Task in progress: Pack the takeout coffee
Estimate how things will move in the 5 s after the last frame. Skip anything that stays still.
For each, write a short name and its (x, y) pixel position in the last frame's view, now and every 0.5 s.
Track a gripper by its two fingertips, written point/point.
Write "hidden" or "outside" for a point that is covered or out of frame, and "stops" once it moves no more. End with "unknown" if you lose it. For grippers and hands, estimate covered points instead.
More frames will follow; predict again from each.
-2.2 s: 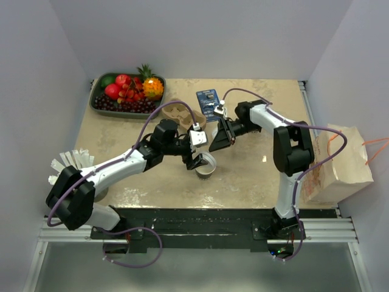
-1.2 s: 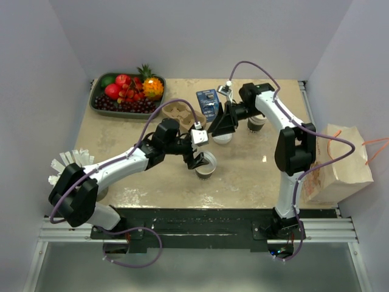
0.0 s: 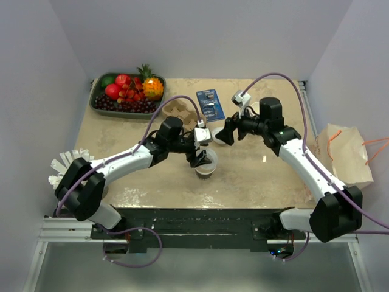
robot's left gripper: (208, 146)/(211, 161) (208, 150)/(210, 165) (207, 150)/(210, 165) (207, 150)/(210, 166) (206, 150)/(209, 166) (206, 149)/(210, 166) (206, 148)/(210, 165) (205, 146)/(210, 163) (205, 149)/(210, 166) (206, 151)/(210, 168) (206, 154)/(210, 170)
robot's right gripper: (216, 136)/(227, 124) (217, 142)/(228, 132) (215, 151)/(222, 141) (213, 153)/(220, 144) (212, 154)/(220, 146) (212, 152)/(219, 145) (211, 152)/(218, 145) (210, 153)/(217, 145) (210, 153)/(217, 146) stops

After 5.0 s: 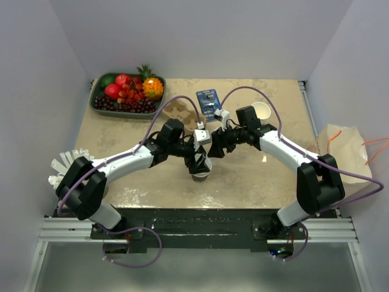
robot's left gripper: (206, 154)/(210, 170) (204, 154)/(208, 170) (202, 153)/(206, 170) (202, 153)/(206, 170) (203, 155)/(206, 172) (205, 156)/(208, 173) (203, 157)/(207, 174) (201, 151)/(206, 170) (179, 144)/(191, 154) (179, 153)/(190, 161) (177, 159)/(188, 166)
robot's right gripper: (208, 156)/(216, 148) (208, 156)/(216, 148) (208, 154)/(216, 146) (209, 152)/(217, 144) (209, 152)/(217, 144) (209, 152)/(217, 144) (209, 152)/(217, 144) (209, 151)/(217, 142) (206, 156)/(213, 147) (201, 163)/(208, 155) (199, 165)/(206, 157)

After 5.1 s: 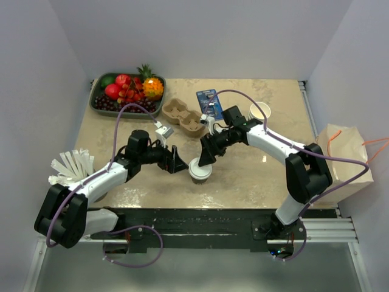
robot's left gripper: (178, 159)/(188, 166) (178, 161)/(189, 167) (177, 163)/(188, 168) (178, 159)/(188, 166) (179, 159)/(189, 165) (180, 160)/(190, 165) (179, 154)/(191, 159) (178, 150)/(190, 156) (182, 154)/(191, 164) (185, 160)/(194, 168) (190, 166)/(195, 170)
robot's right gripper: (199, 165)/(205, 158) (197, 167)/(204, 160) (196, 166)/(203, 159) (195, 165)/(202, 157) (195, 164)/(202, 157) (195, 164)/(202, 157) (195, 163)/(202, 156) (195, 160)/(201, 151) (200, 160)/(206, 150) (204, 169)/(210, 160) (204, 174)/(209, 167)

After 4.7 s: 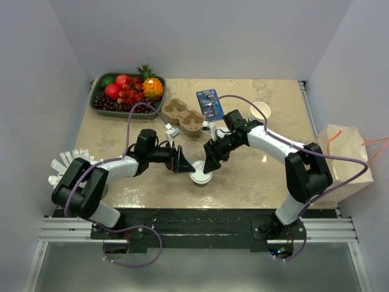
robot's left gripper: (188, 164)/(195, 170) (191, 164)/(196, 169) (189, 156)/(195, 163) (186, 161)/(193, 167) (185, 164)/(191, 168) (185, 163)/(192, 167) (185, 161)/(193, 164) (185, 158)/(194, 162) (183, 155)/(192, 159) (187, 164)/(193, 170) (190, 167)/(195, 171)

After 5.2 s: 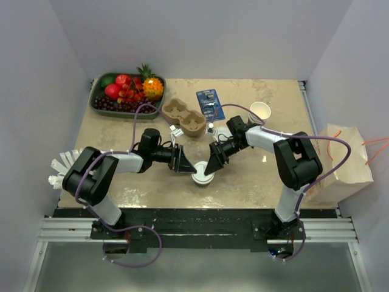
robot's left gripper: (191, 168)/(196, 171) (192, 162)/(197, 166) (188, 155)/(193, 160) (186, 154)/(192, 159) (190, 158)/(195, 163) (191, 162)/(197, 166) (193, 162)/(198, 166) (194, 162)/(199, 165) (191, 146)/(197, 154) (182, 139)/(187, 155) (181, 155)/(187, 167)
robot's right gripper: (205, 174)/(208, 171) (207, 169)/(207, 163) (216, 161)/(222, 157) (216, 163)/(222, 160) (215, 169)/(221, 165) (213, 169)/(219, 166) (211, 169)/(219, 169) (211, 169)/(219, 169) (212, 162)/(220, 154) (216, 157)/(221, 140) (209, 163)/(212, 145)

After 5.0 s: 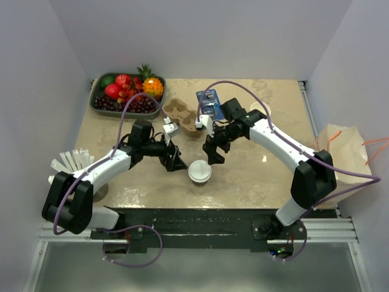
dark coffee cup with white lid: (200, 173) (200, 173) (193, 167) (185, 160) (180, 158) (175, 156) stops
robot's left gripper: (181, 154)/(187, 167) (165, 138)/(177, 147) (151, 112)/(167, 119) (141, 103)/(159, 110) (143, 86)/(160, 92) (174, 101)/(183, 105) (179, 102)/(188, 107) (178, 107)/(187, 113) (181, 110)/(188, 116) stops
robot's right gripper: (209, 163)/(212, 146) (215, 181)/(211, 160) (201, 181)/(203, 162) (182, 174)/(186, 158) (187, 169)/(192, 152) (225, 114)/(240, 104) (226, 112)/(243, 104) (226, 111)/(242, 104) (225, 112)/(241, 106) stops

